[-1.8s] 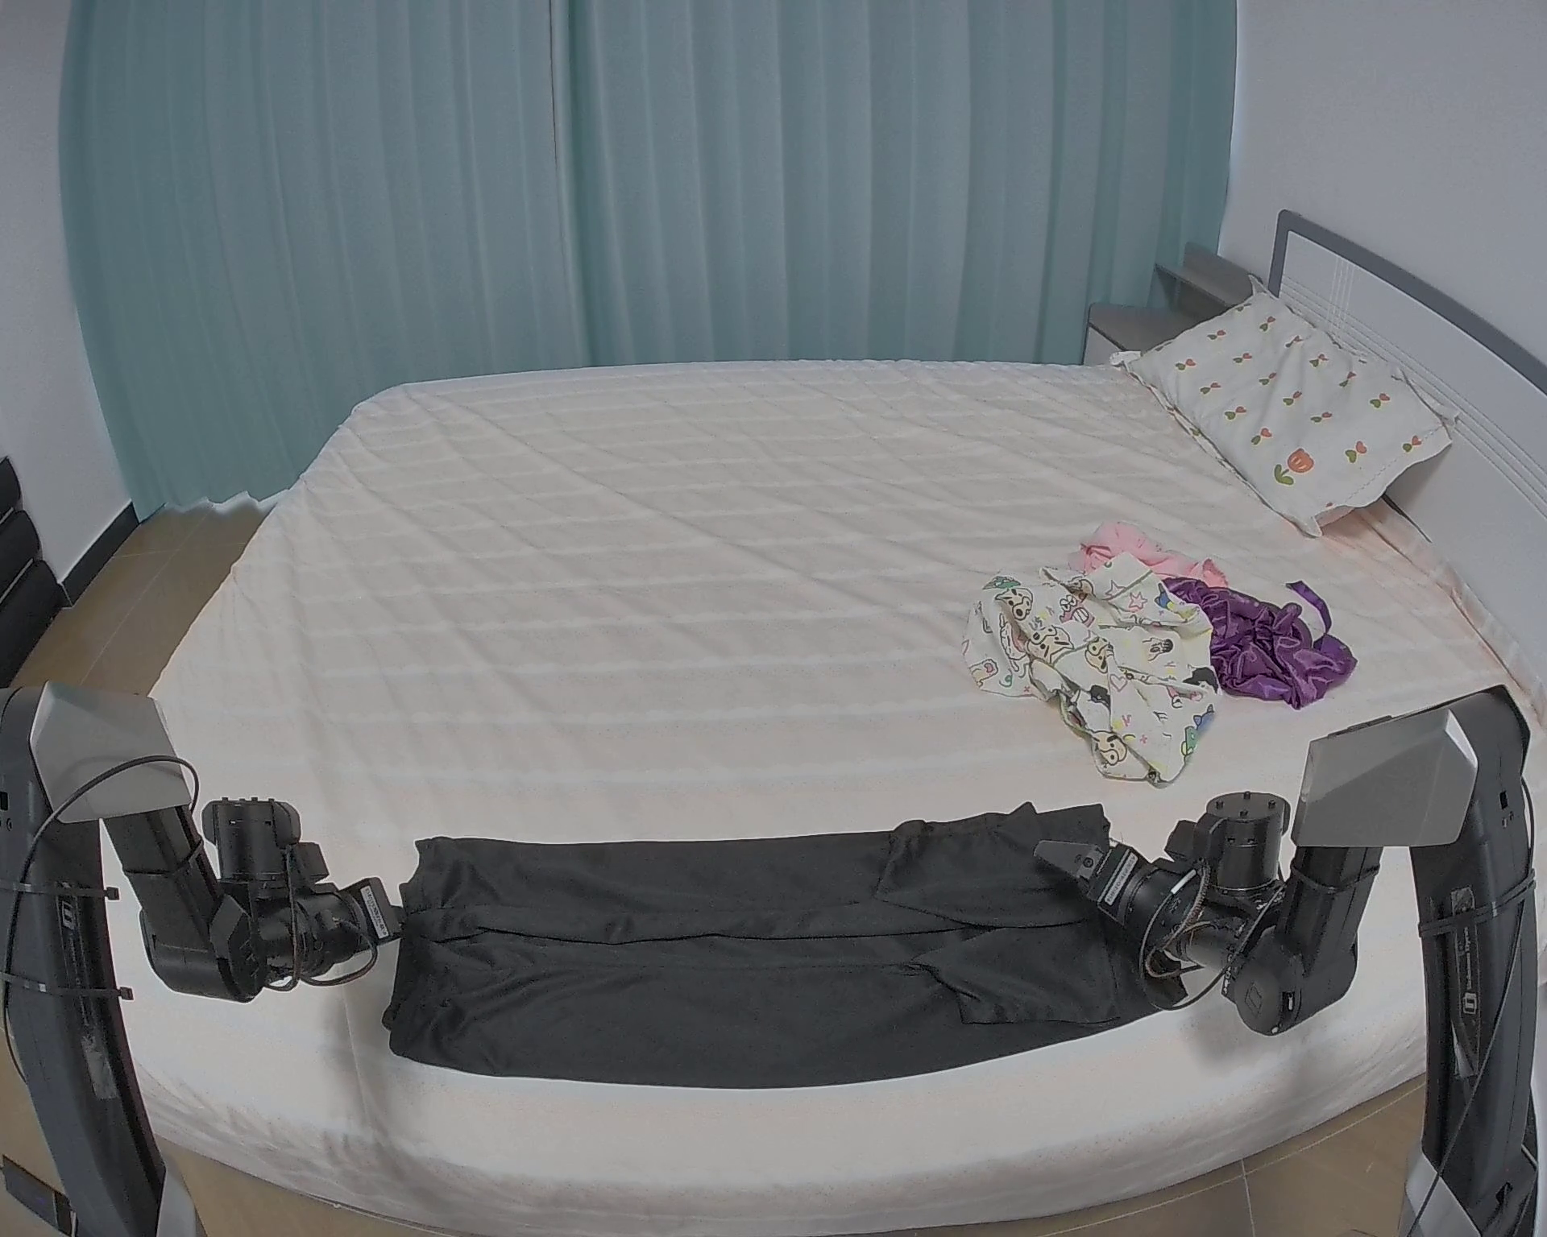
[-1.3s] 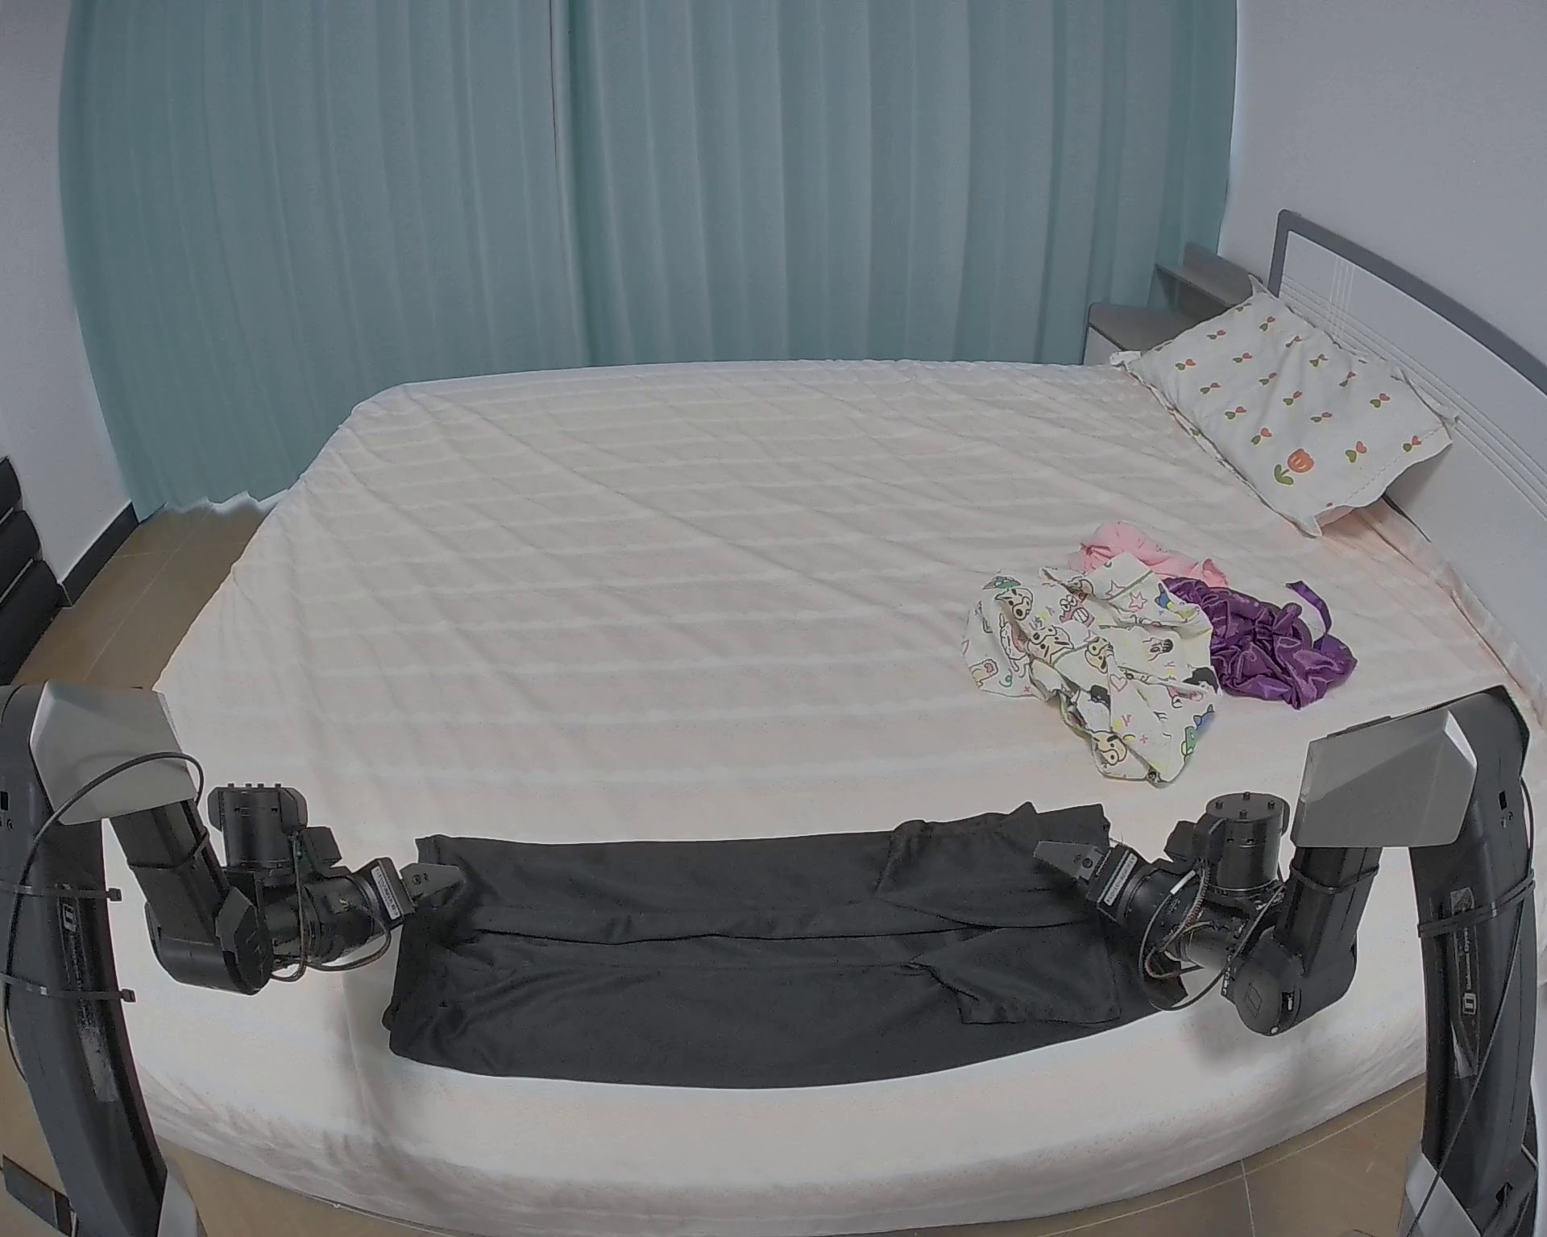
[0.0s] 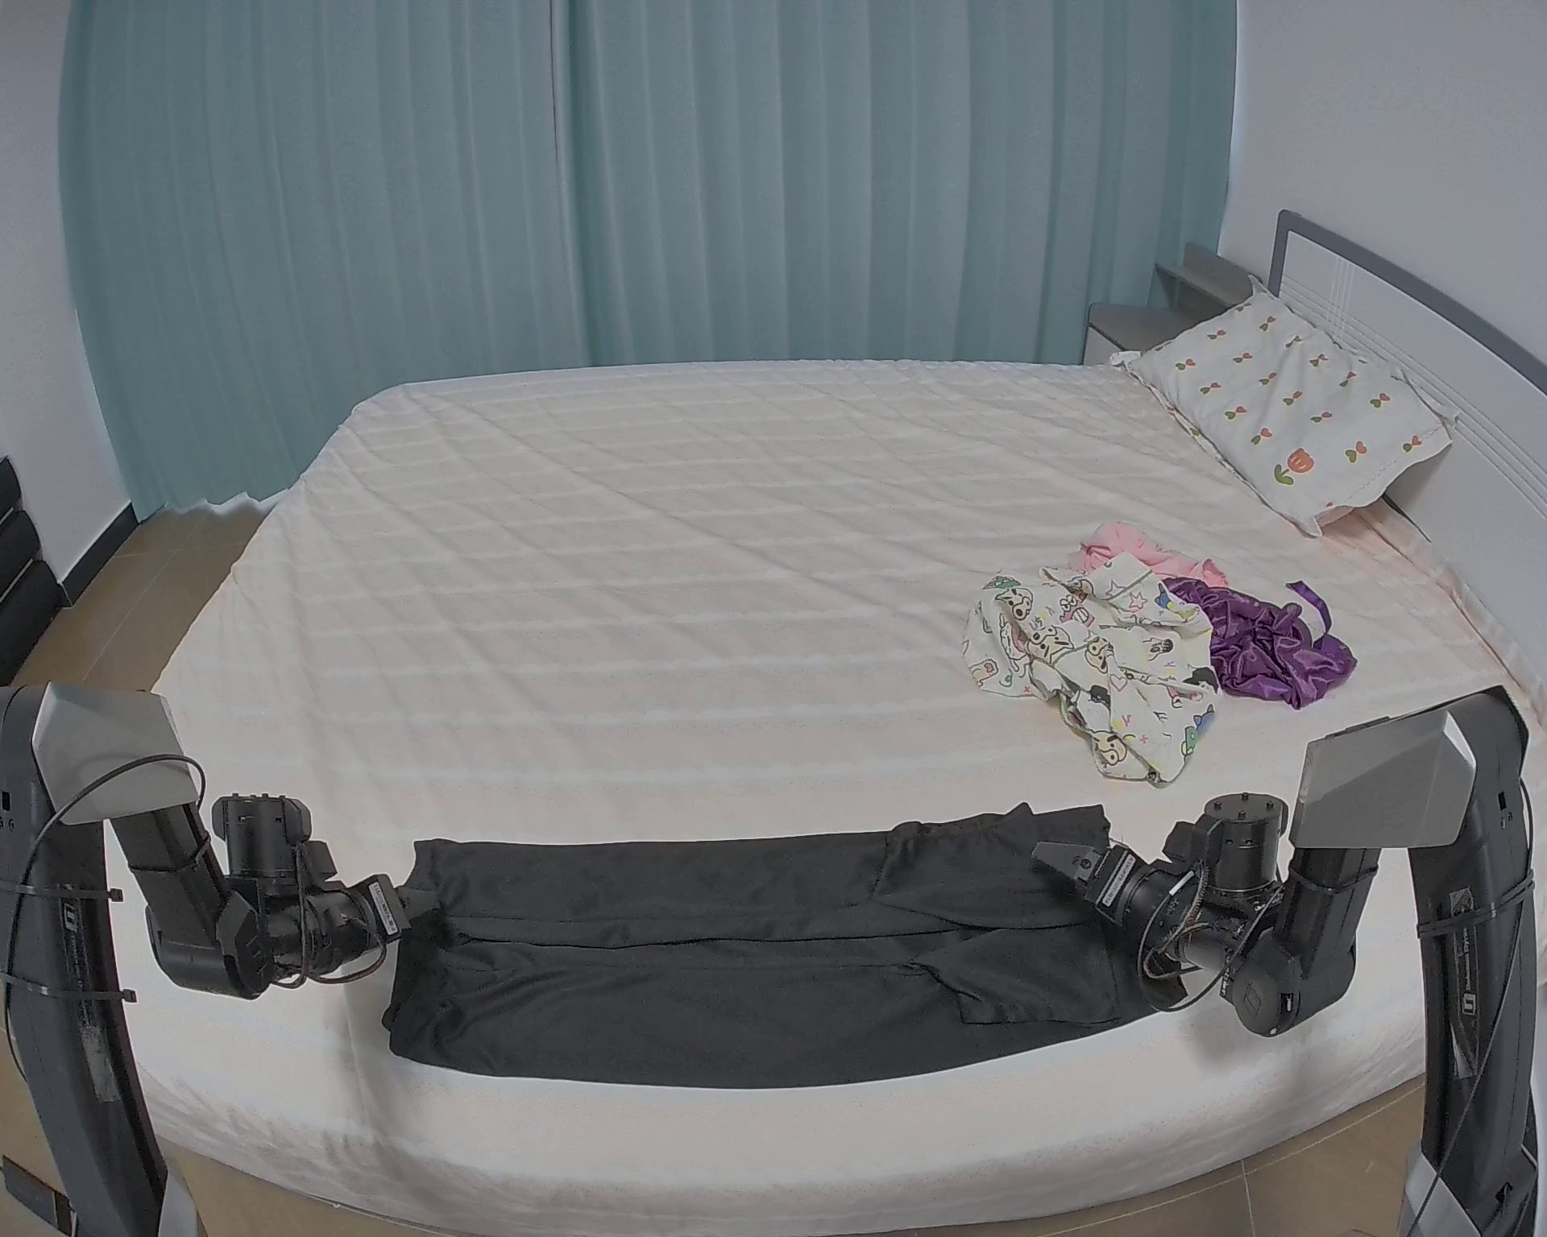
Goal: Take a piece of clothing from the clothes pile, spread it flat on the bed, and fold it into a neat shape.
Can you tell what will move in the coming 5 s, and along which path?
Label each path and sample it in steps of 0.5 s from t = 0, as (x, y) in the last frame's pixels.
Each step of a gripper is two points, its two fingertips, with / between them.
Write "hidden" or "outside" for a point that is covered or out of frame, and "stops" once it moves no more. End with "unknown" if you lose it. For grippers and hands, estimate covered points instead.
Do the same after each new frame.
robot's left gripper: (384, 924)/(431, 902) (388, 867)/(446, 810) (406, 864)/(470, 814) (428, 844)/(432, 841) (417, 847)/(433, 835) (390, 876)/(451, 825) (389, 918)/(462, 894) (410, 929)/(488, 910) (423, 926)/(488, 913) (440, 917)/(445, 915) (398, 903)/(404, 901)

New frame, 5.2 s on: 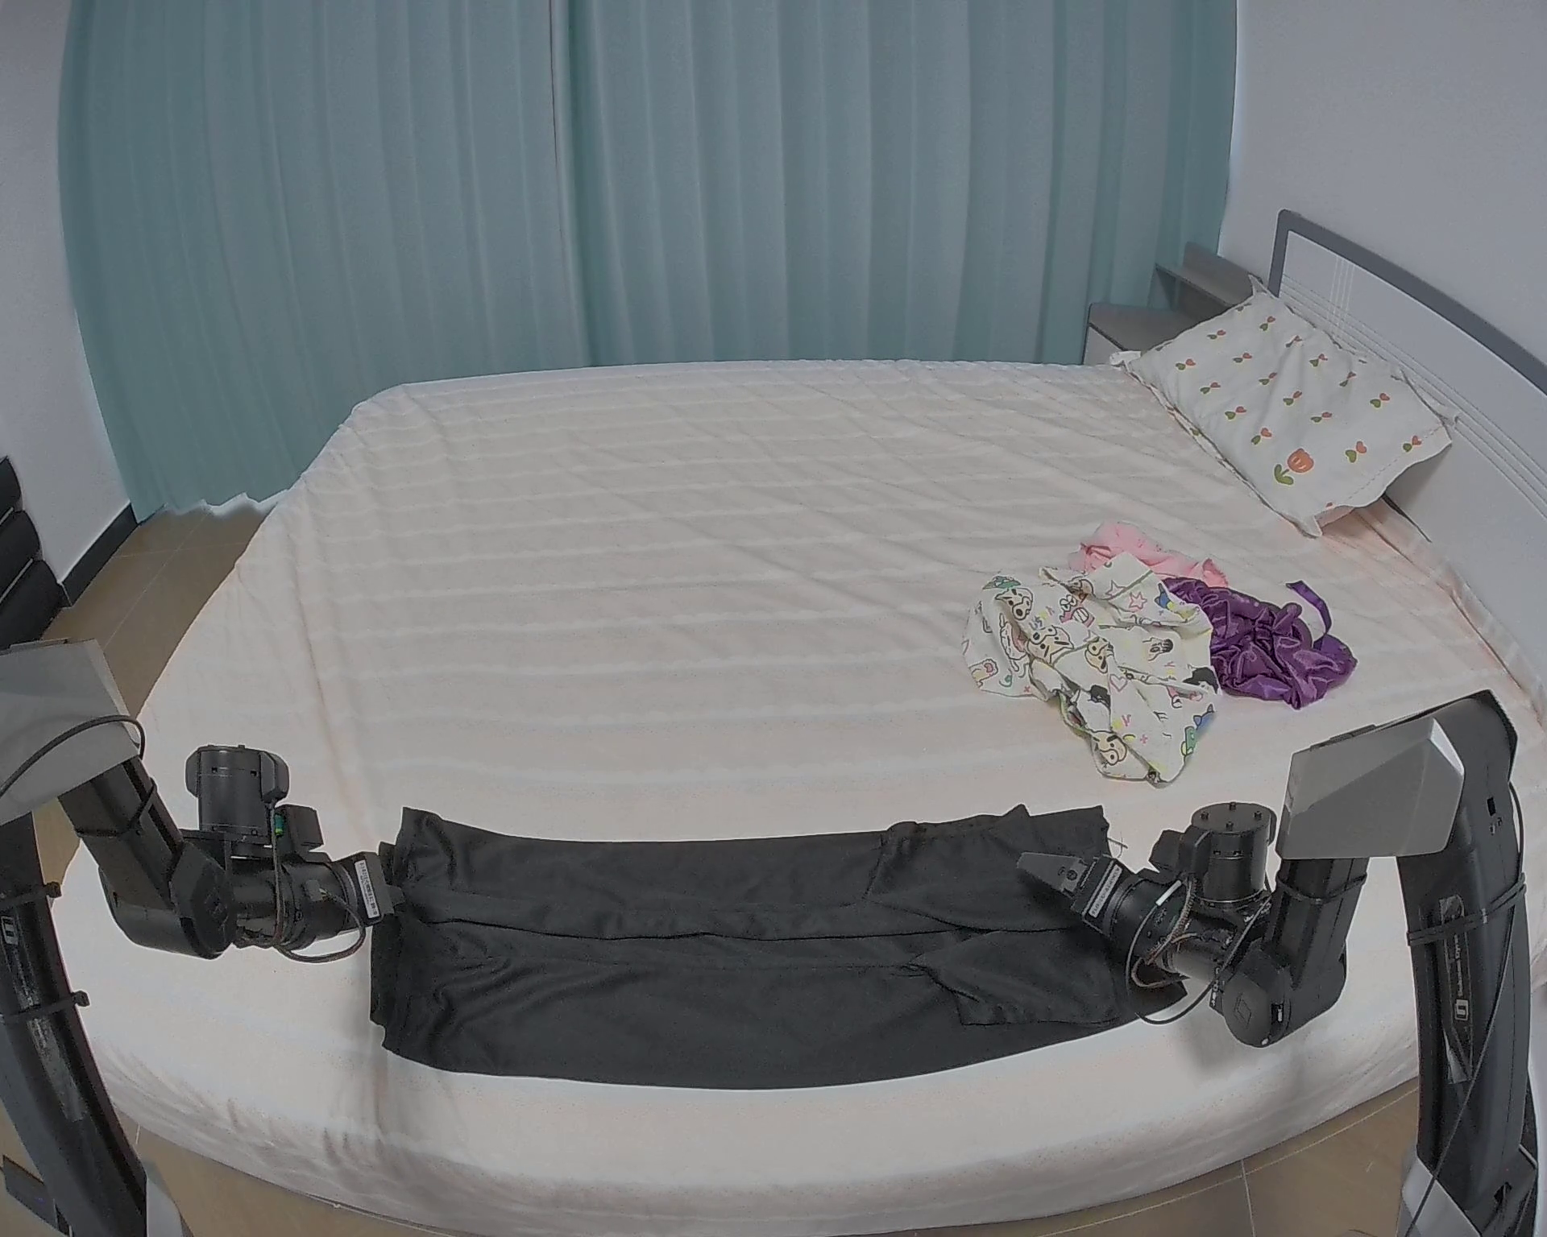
black trousers: (764, 947) (745, 945) (726, 947) (711, 950) (711, 950) (716, 953) (690, 954) (619, 954) (546, 952) (532, 964) (538, 962)
robot's left gripper: (391, 898)/(397, 896) (358, 895)/(363, 893) (335, 897)/(340, 894) (321, 894)/(326, 891) (395, 889)/(401, 886) (490, 891)/(496, 888) (556, 866)/(564, 862) (621, 865)/(629, 862) (667, 861)/(674, 857) (658, 878)/(710, 848) (588, 876)/(687, 801)

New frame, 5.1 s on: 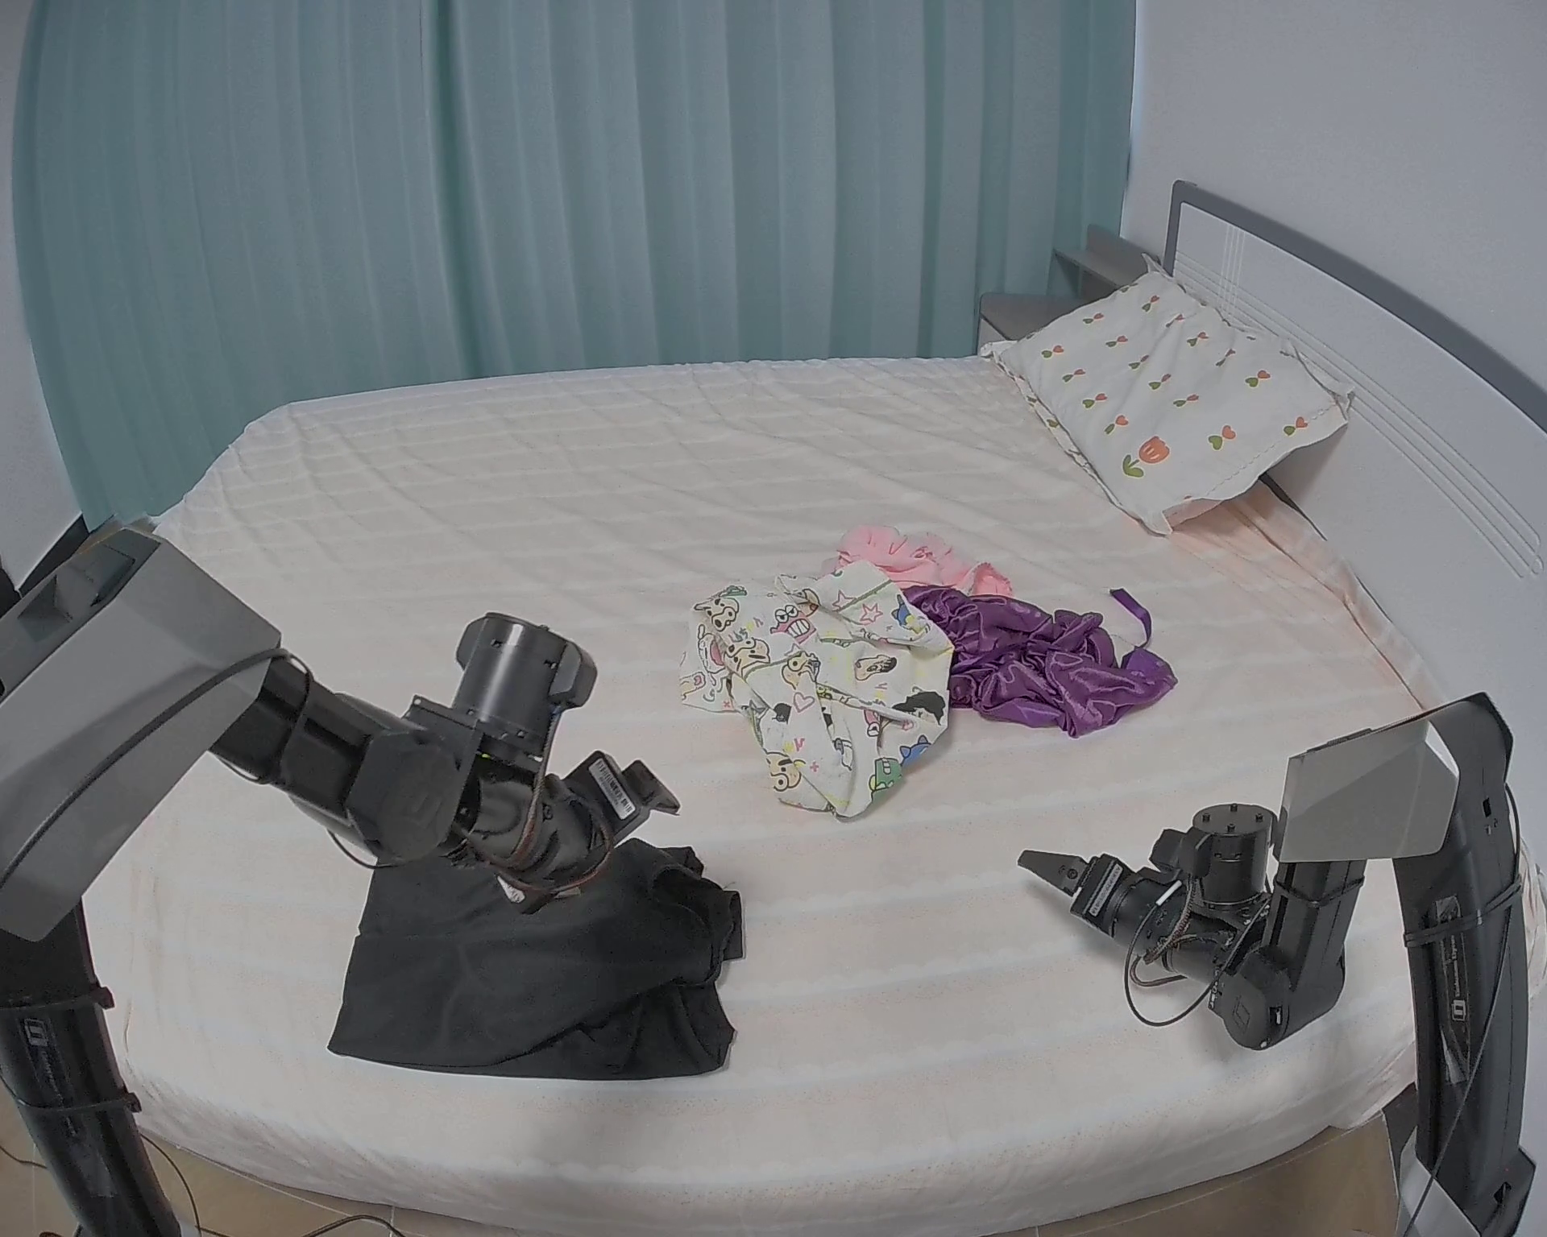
black trousers: (539, 962) (541, 956) (545, 923) (571, 914) (661, 916) (759, 922) (798, 927) stops
robot's left gripper: (576, 885)/(671, 808) (533, 931)/(605, 844) (526, 949)/(593, 864) stops
robot's right gripper: (1026, 855)/(1083, 896) (1027, 857)/(1084, 898) (1021, 863)/(1079, 902) (1019, 864)/(1077, 904) (984, 870)/(1047, 905) (924, 866)/(995, 888) (881, 815)/(953, 841) (924, 801)/(931, 805) (959, 779)/(962, 782) (952, 743)/(1006, 801) (963, 834)/(1024, 878)

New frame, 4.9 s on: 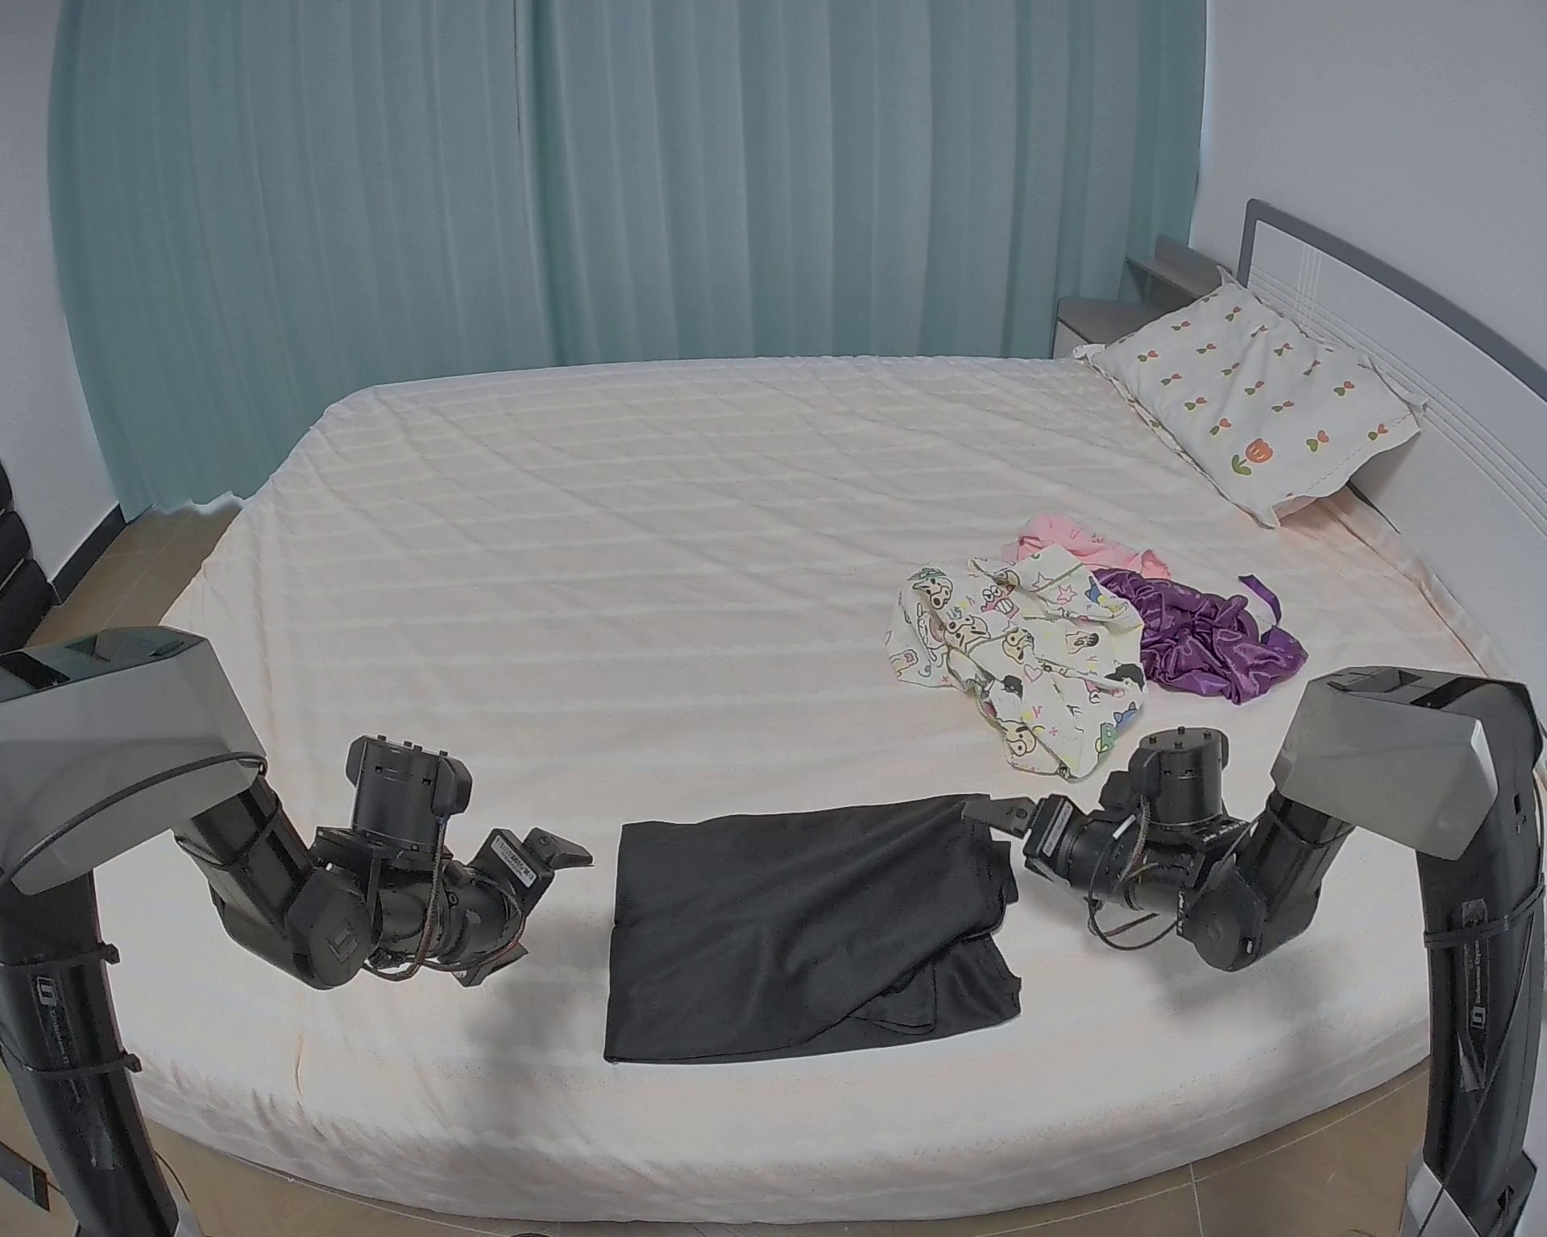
robot's right gripper: (971, 806)/(1030, 857) (935, 882)/(1002, 912) (918, 949)/(990, 960) (893, 1007)/(970, 1009) (876, 1014)/(958, 1015) (870, 1005)/(945, 1008) (935, 1017)/(940, 1018) (981, 1006)/(986, 1005) (980, 1000)/(1011, 999) (930, 905)/(1017, 925) (956, 907)/(963, 909)

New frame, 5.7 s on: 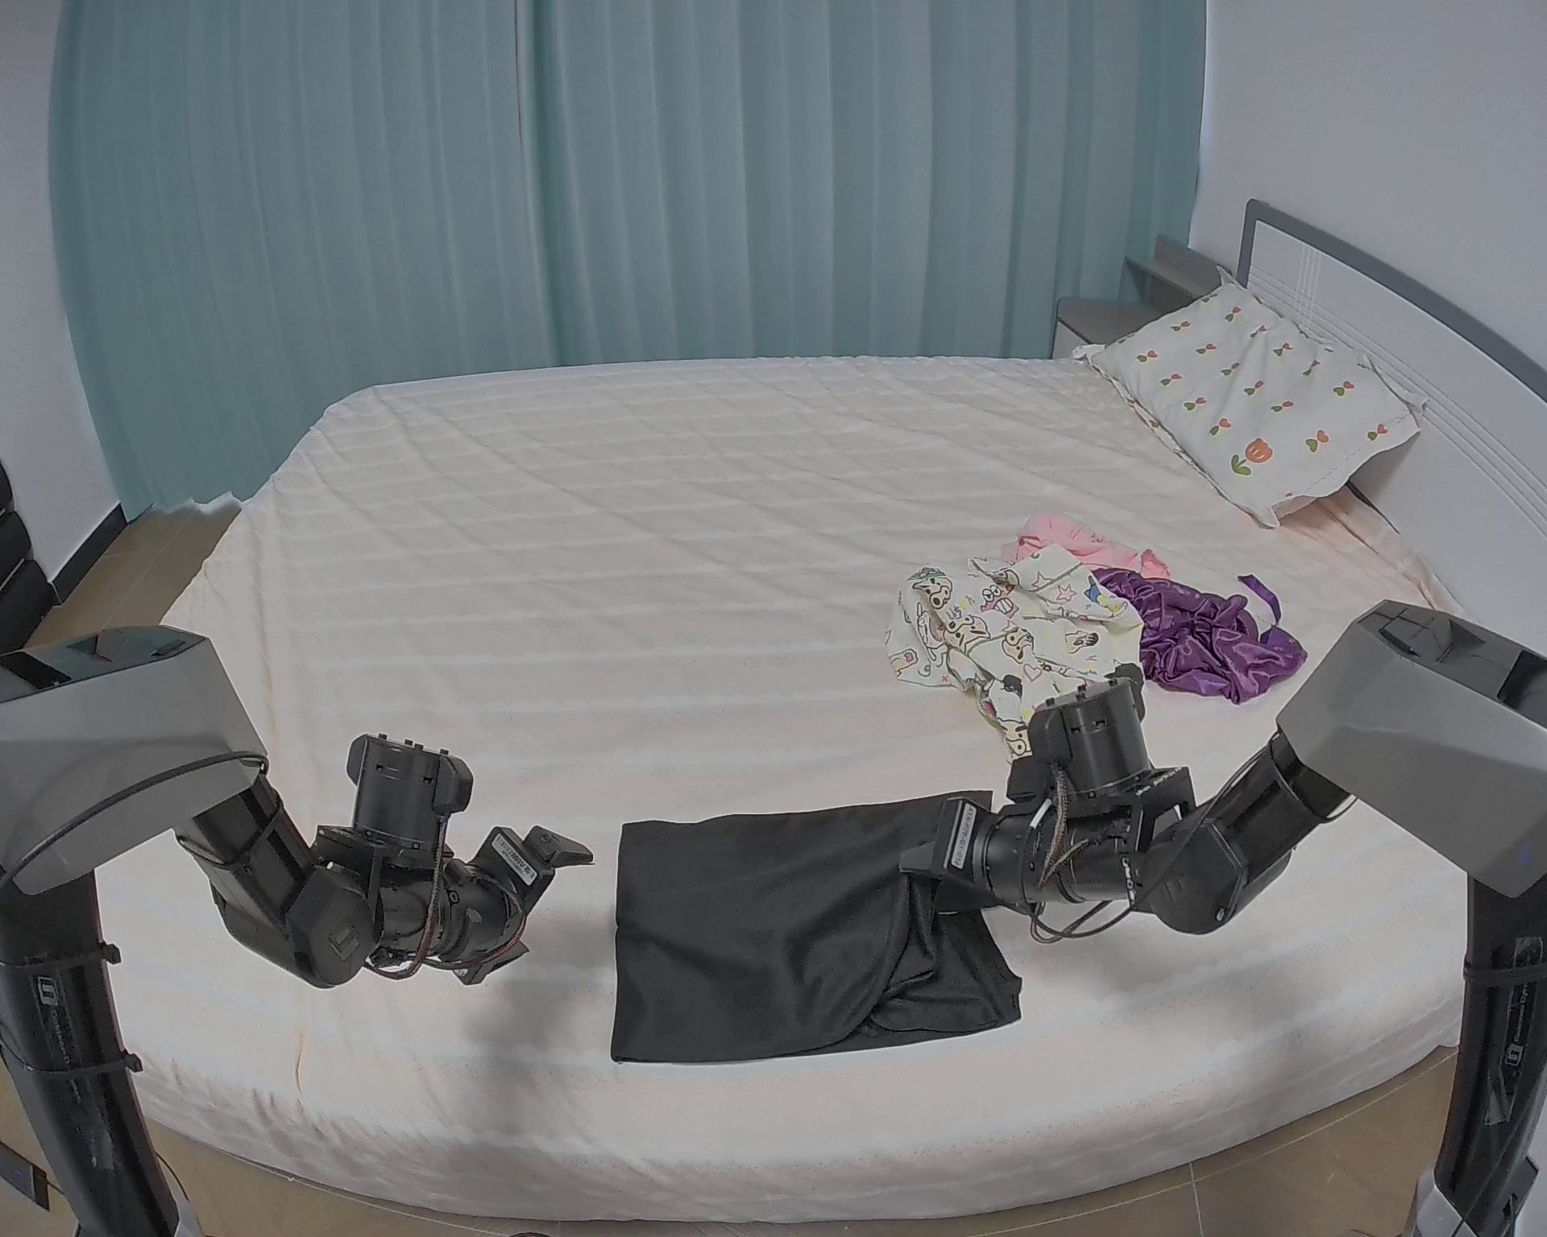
robot's right gripper: (908, 858)/(916, 862) (800, 827)/(887, 866) (932, 850)/(1017, 880) (938, 865)/(1021, 890) (947, 884)/(952, 885) (829, 870)/(835, 871) (772, 828)/(867, 851) (855, 874)/(946, 900) (878, 926)/(943, 939) (907, 940)/(912, 941) (962, 932)/(967, 934)

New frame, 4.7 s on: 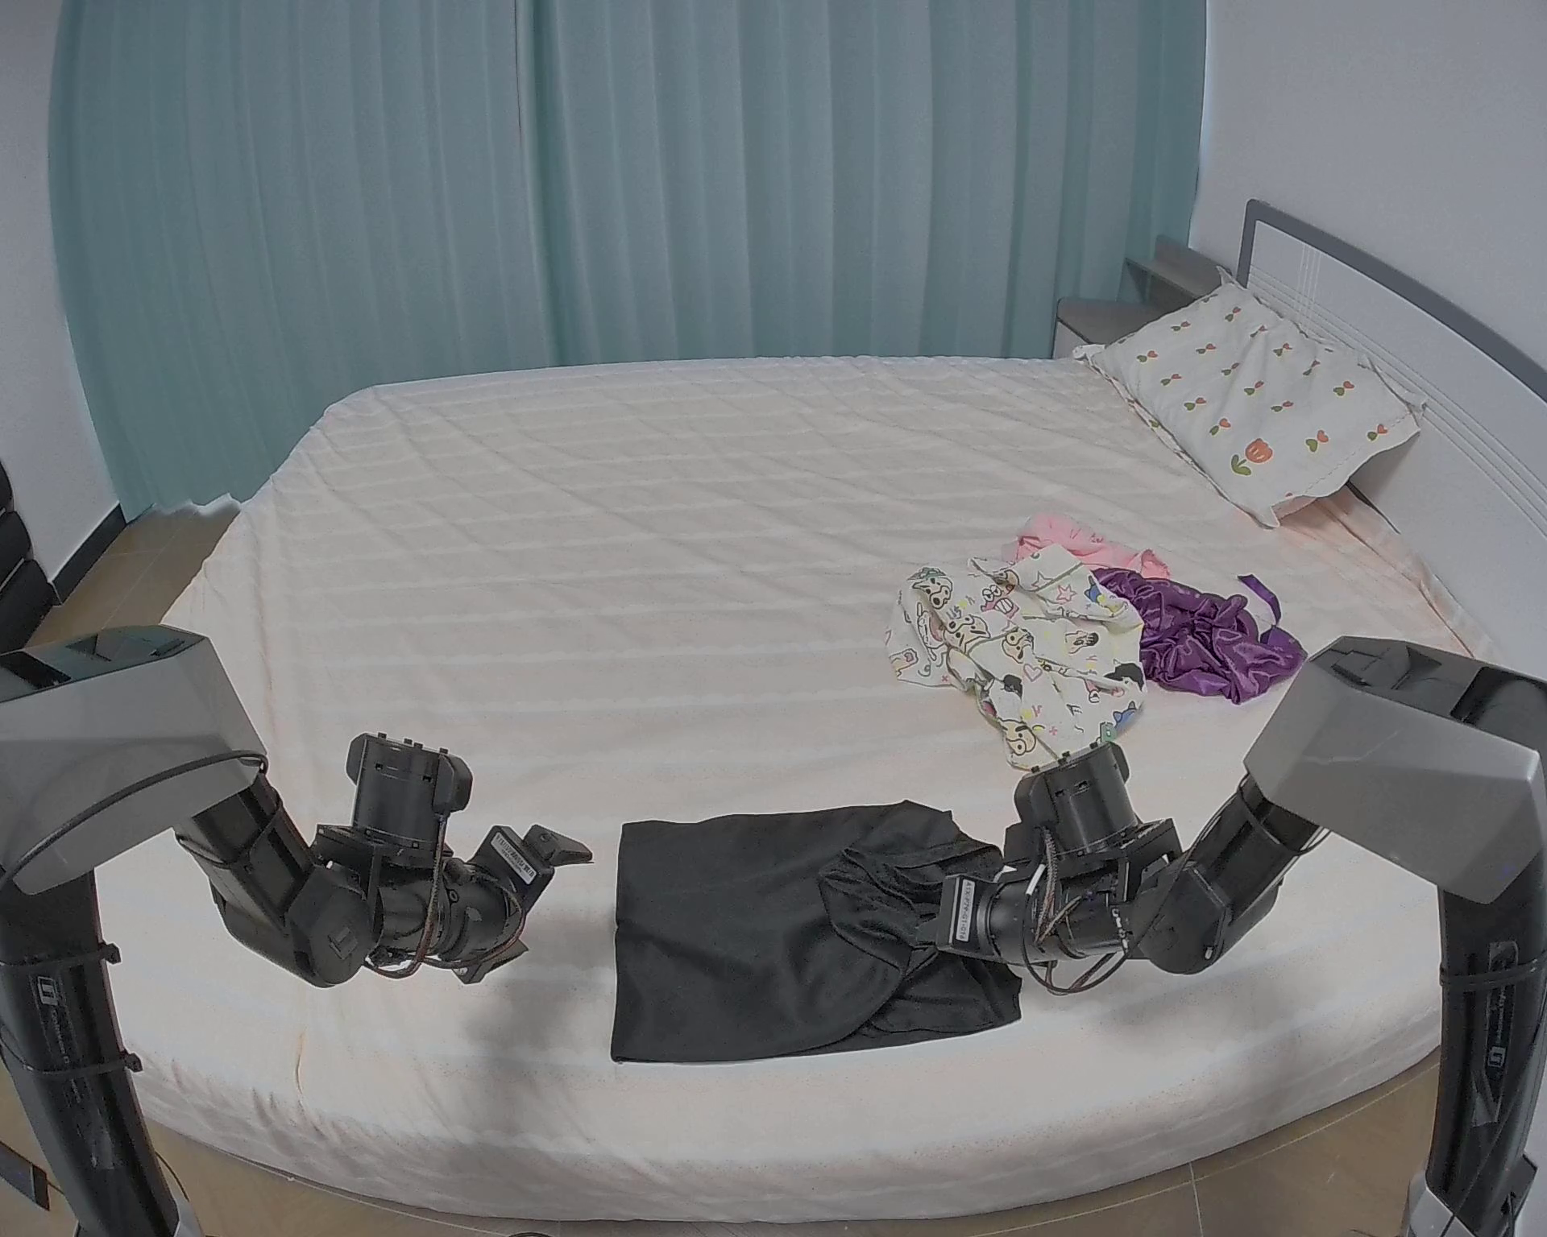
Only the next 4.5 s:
robot's right gripper: (922, 930)/(927, 931) (1000, 964)/(1005, 964) (1041, 945)/(1046, 946) (987, 990)/(1086, 989) (927, 843)/(996, 858) (983, 829)/(988, 832) (994, 846)/(1017, 857) (975, 887)/(1058, 922) (1022, 973)/(1030, 975) (1007, 965)/(1066, 971)

